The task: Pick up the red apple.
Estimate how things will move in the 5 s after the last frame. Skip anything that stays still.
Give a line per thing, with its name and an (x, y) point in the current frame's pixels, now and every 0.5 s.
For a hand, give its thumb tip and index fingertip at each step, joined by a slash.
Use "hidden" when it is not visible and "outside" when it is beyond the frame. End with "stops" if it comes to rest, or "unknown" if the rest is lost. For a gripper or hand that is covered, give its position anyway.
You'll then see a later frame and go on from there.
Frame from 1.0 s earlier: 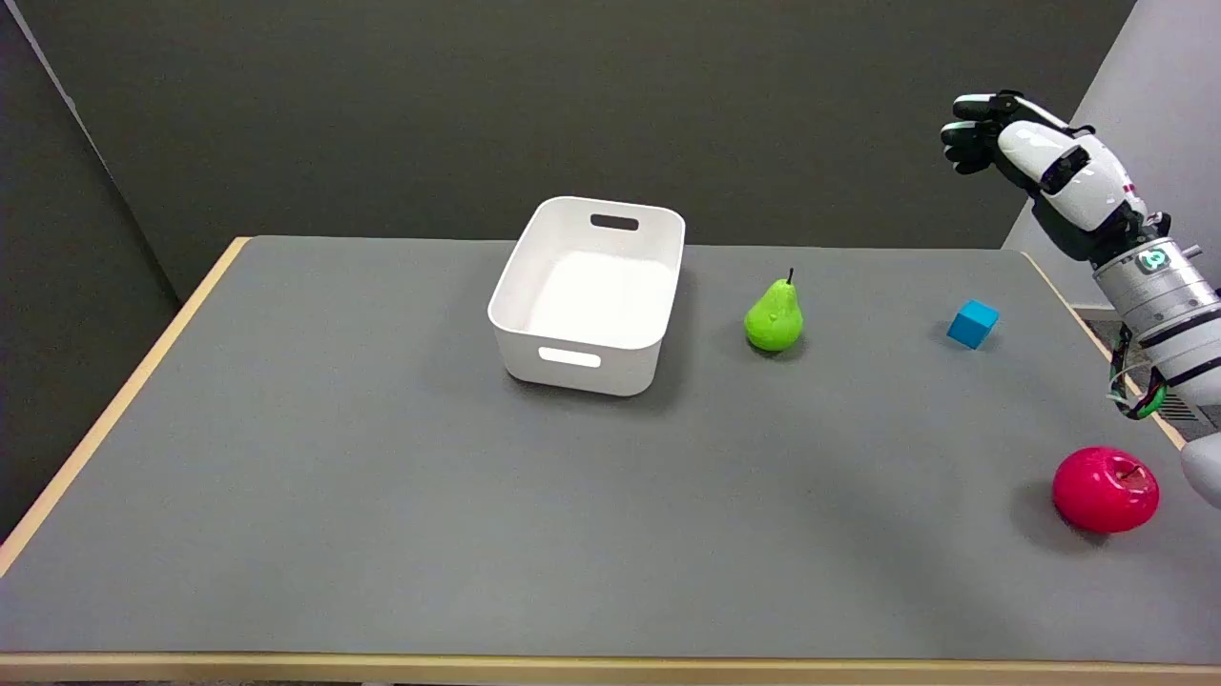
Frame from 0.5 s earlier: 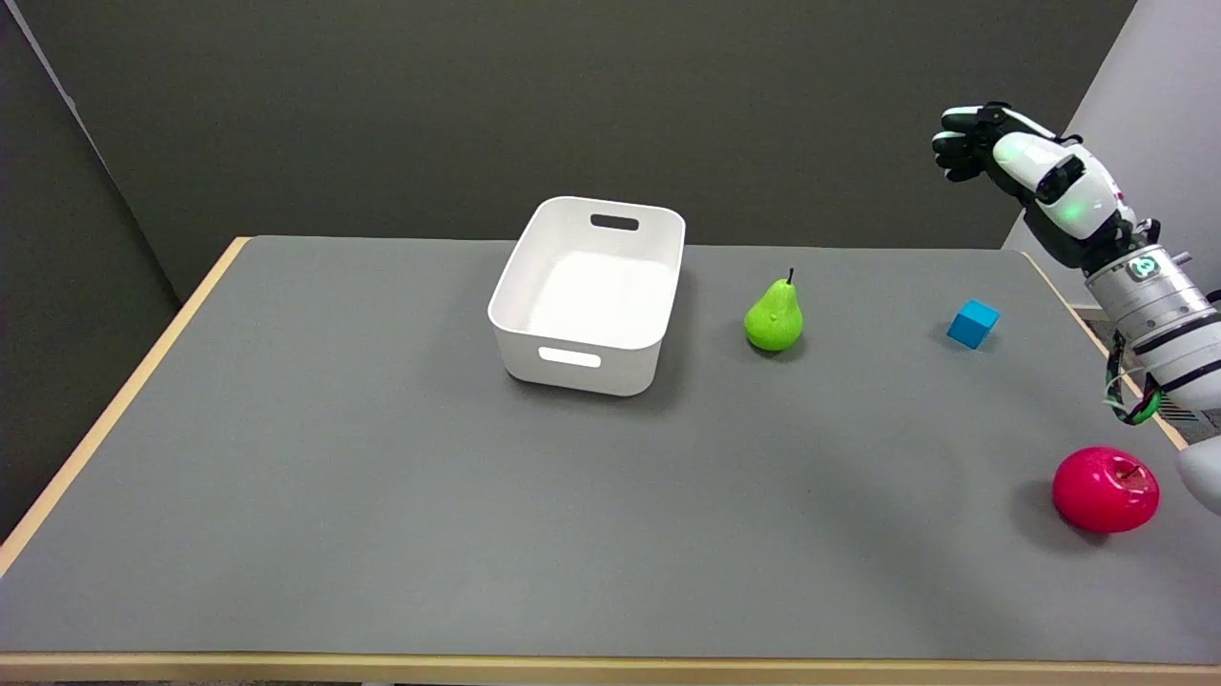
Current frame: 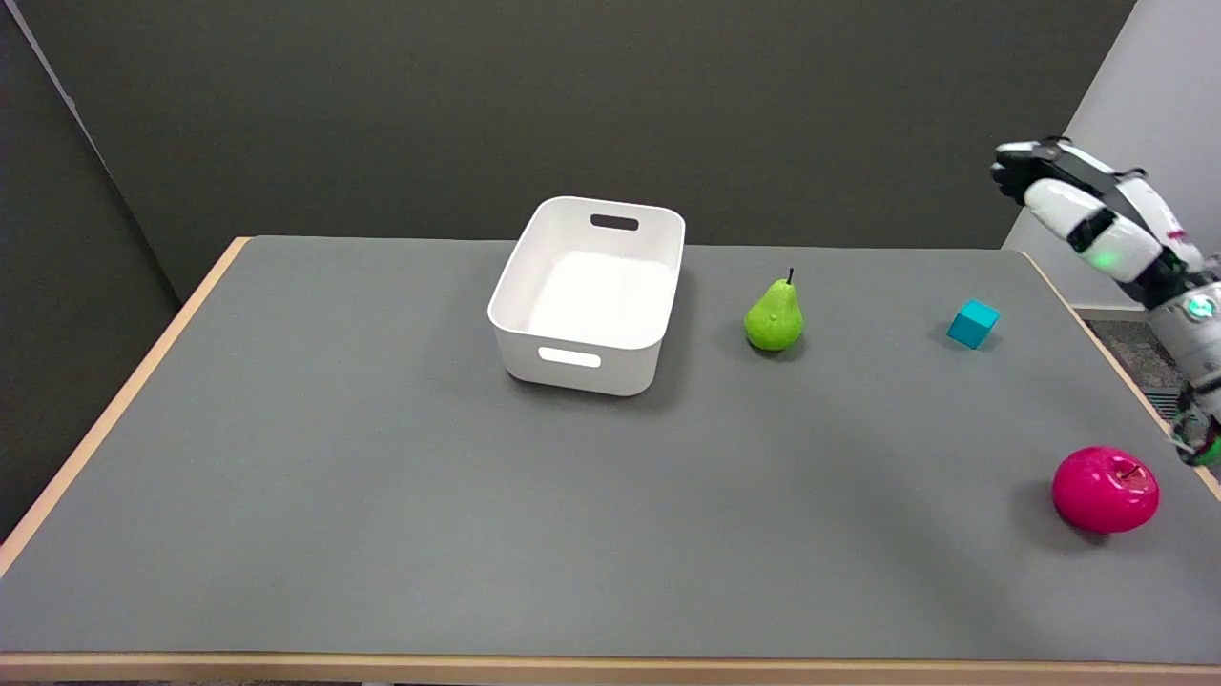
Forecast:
red apple: (1105, 490) (1105, 490) (1105, 490) (1105, 490) (1105, 490) (1105, 490) (1105, 490) (1105, 490) (1102, 493) (1096, 496) (1095, 459)
robot hand: (1030, 192)/(998, 151) (1099, 251)/(1087, 198) (1143, 333)/(1141, 261) (1118, 414)/(1120, 330) (1106, 438)/(1110, 343) (1099, 488)/(1101, 396) (1067, 494)/(1066, 412) (1055, 489)/(1054, 414) (1055, 506)/(1055, 436) (1041, 519)/(1054, 448) (1023, 489)/(1059, 416)

